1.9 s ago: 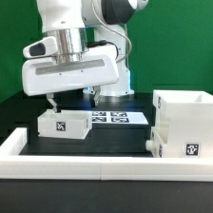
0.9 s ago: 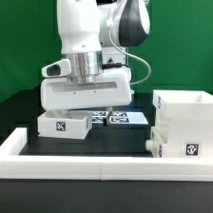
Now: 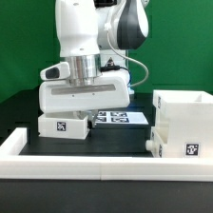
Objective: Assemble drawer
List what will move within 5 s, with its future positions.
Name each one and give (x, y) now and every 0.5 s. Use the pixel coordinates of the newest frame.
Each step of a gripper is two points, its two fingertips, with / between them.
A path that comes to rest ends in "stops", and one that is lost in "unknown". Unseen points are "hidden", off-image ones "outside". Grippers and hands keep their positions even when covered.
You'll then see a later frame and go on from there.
white drawer with knob: (65, 124) (71, 124) (91, 114) (96, 115) (102, 117) (107, 119) (117, 120) (128, 121) (135, 122) (139, 124) (139, 125)
gripper: (84, 130)/(90, 129) (89, 128)/(91, 128) (111, 117)/(113, 117) (121, 114)/(123, 113) (117, 116)/(119, 115) (116, 117)/(117, 117) (116, 118)/(116, 118) (119, 119)/(119, 119) (124, 121)/(124, 120) (128, 122)/(127, 122) (130, 123)/(130, 123)

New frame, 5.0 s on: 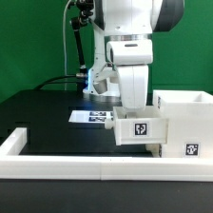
white drawer with knob: (139, 125) (140, 125) (142, 126) (145, 126) (146, 126) (147, 126) (148, 125) stops
gripper: (130, 123)/(130, 123) (131, 124)/(131, 123) (133, 124)/(132, 123) (134, 124)/(134, 123) (139, 123)/(138, 123) (139, 126)/(136, 121) (141, 124)/(136, 115) (142, 107)/(136, 99) (131, 107)/(126, 99) (114, 112)/(109, 103) (112, 119)/(109, 109)

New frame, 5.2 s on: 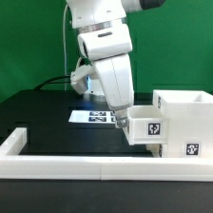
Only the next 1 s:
white drawer with knob: (150, 125) (151, 125) (170, 124)
gripper: (121, 125)/(116, 114) (123, 128)/(117, 116) (144, 128)/(138, 116)

